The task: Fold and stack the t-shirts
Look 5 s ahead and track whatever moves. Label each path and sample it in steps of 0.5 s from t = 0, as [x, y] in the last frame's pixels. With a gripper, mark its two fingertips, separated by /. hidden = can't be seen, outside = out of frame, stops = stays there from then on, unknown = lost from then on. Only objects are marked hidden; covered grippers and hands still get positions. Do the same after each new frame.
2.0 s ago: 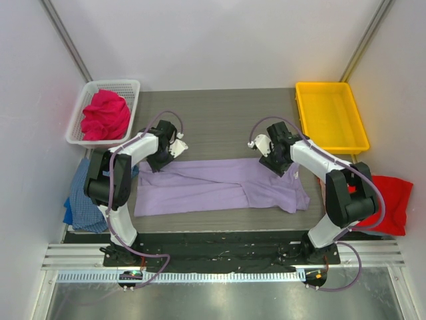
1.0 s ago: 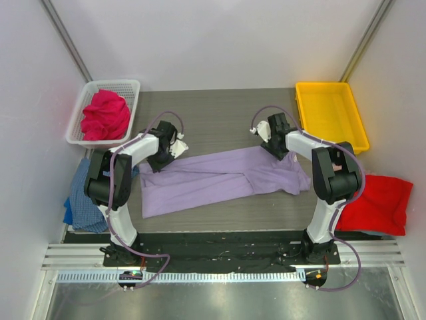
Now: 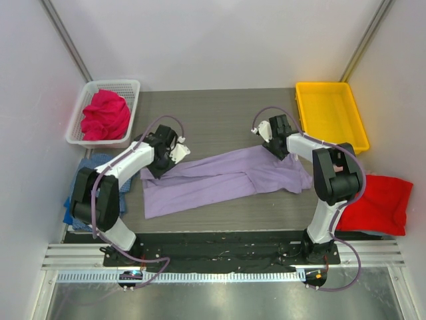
robot's left gripper: [157, 177]/[157, 177] [153, 181]/[154, 183] [156, 176]/[158, 179] [158, 171]/[161, 175] [157, 172]/[161, 176] [159, 176]/[159, 176] [153, 180]/[153, 180] [149, 191]/[149, 191] [144, 191]/[146, 193] [153, 169]/[156, 172] [157, 175]/[160, 178]
robot's right gripper: [283, 155]/[289, 148] [283, 156]/[289, 148] [284, 156]/[290, 149] [284, 156]/[290, 149] [284, 156]/[290, 149] [284, 156]/[290, 150] [284, 156]/[290, 150] [285, 156]/[291, 150] [286, 156]/[291, 150] [286, 158]/[296, 145] [284, 170]/[297, 155]

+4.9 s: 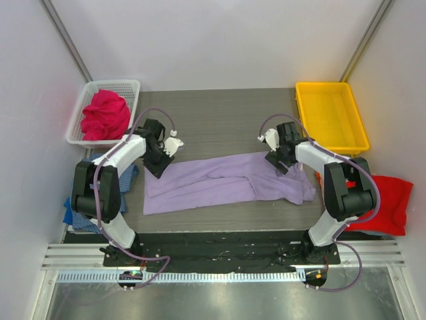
lavender t-shirt: [229, 182] [229, 182] [229, 182] [223, 174] [215, 166] [218, 160] [227, 160] stops
robot's left gripper: [157, 174]/[160, 177] [159, 175]/[162, 178] [159, 179]/[162, 182] [157, 182]/[160, 186] [165, 188]/[167, 193] [181, 192]/[182, 197] [203, 196]/[203, 201] [211, 204]/[211, 209] [226, 204]/[225, 210] [231, 203]/[231, 208] [226, 181]/[227, 191]
robot's right gripper: [284, 169]/[297, 154] [279, 172]/[292, 156] [276, 177]/[288, 162] [271, 158]/[282, 143] [259, 131]/[271, 117] [251, 117]/[264, 104] [248, 116]/[261, 103] [237, 116]/[249, 103] [230, 117]/[241, 103] [226, 116]/[237, 102] [236, 114]/[249, 99]

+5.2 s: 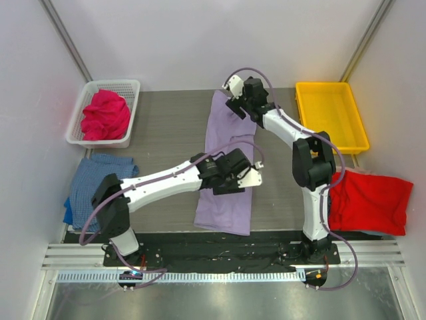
lavender t-shirt: [228, 163] [228, 163] [228, 162] [229, 159] [232, 151] stops
robot's left gripper: [220, 173]/[222, 187] [199, 153]/[207, 171] [191, 149]/[200, 167] [189, 150]/[198, 167] [187, 148]/[196, 165] [190, 142]/[200, 159] [188, 143]/[202, 160] [195, 170]/[205, 188] [204, 202]/[209, 219] [207, 200]/[213, 215] [210, 200]/[213, 209]
robot's right gripper: [241, 108]/[255, 93] [249, 125]/[264, 111] [242, 134]/[257, 121] [239, 126]/[253, 112] [240, 116]/[254, 103] [242, 115]/[256, 102] [255, 128]/[270, 114] [266, 172]/[279, 157] [263, 200]/[271, 184] [264, 204]/[270, 189] [265, 206]/[271, 191]

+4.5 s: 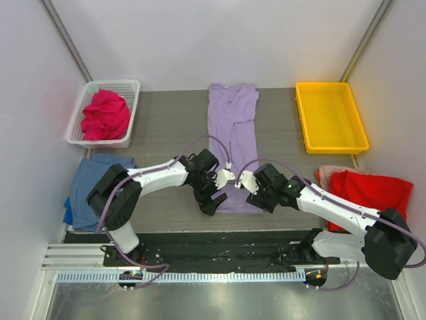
lavender t-shirt: [234, 149] [234, 149] [233, 149] [233, 149] [233, 149] [232, 150] [231, 152] [230, 147] [230, 140] [230, 135] [230, 132]
robot's left gripper: [207, 200]/[213, 215] [210, 201]/[213, 209] [211, 203]/[212, 205] [209, 203]/[211, 206] [210, 203]/[211, 205] [209, 204]/[210, 205] [204, 214]/[204, 214] [206, 202]/[206, 203] [203, 173]/[203, 173] [206, 151]/[206, 151] [205, 145]/[205, 145]
robot's right gripper: [264, 205]/[270, 189] [265, 206]/[271, 191] [263, 210]/[267, 195] [257, 219]/[259, 204] [257, 215]/[258, 206] [257, 210]/[257, 210] [257, 215]/[257, 215] [259, 203]/[259, 203] [257, 174]/[257, 174] [255, 154]/[255, 154] [252, 149]/[252, 149]

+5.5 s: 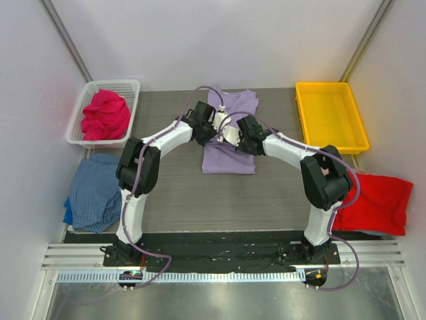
robot's left gripper: [207, 141]/[207, 142] [205, 134]/[206, 135] [203, 127]/[205, 129] [197, 117]/[207, 126] [186, 109]/[203, 123] [186, 146]/[200, 161] [192, 154]/[204, 169] [194, 158]/[204, 171] [196, 159]/[202, 167] [196, 161]/[199, 164] [198, 163]/[198, 163]
robot's right gripper: [253, 147]/[253, 147] [251, 143]/[252, 141] [250, 139]/[253, 132] [253, 134]/[257, 127] [251, 141]/[260, 128] [241, 165]/[248, 150] [240, 172]/[245, 159] [242, 175]/[246, 163] [242, 171]/[244, 164] [242, 166]/[243, 165] [242, 168]/[242, 168]

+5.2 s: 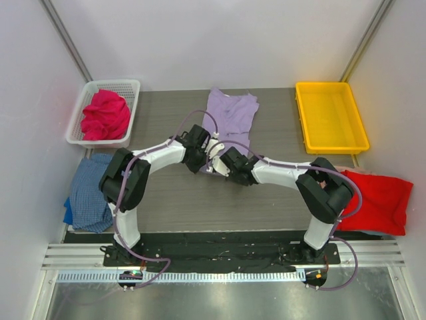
lavender t-shirt: [226, 134] [227, 152] [227, 160] [229, 154] [229, 148] [229, 144] [230, 141] stops
robot's left gripper: [198, 171]/[198, 171] [194, 194]/[194, 194] [187, 199]/[187, 199] [194, 180]/[194, 180] [202, 146]/[202, 146] [212, 131]/[212, 131] [215, 122]/[215, 122] [214, 115]/[217, 120] [210, 100]/[217, 108] [198, 104]/[209, 115] [185, 108]/[197, 119]
robot's right gripper: [244, 177]/[244, 177] [233, 205]/[233, 205] [235, 209]/[235, 209] [240, 179]/[240, 179] [249, 155]/[249, 155] [255, 142]/[255, 142] [255, 136]/[255, 136] [257, 139]/[260, 134] [262, 140]/[265, 134] [258, 138]/[265, 128] [247, 126]/[255, 117]

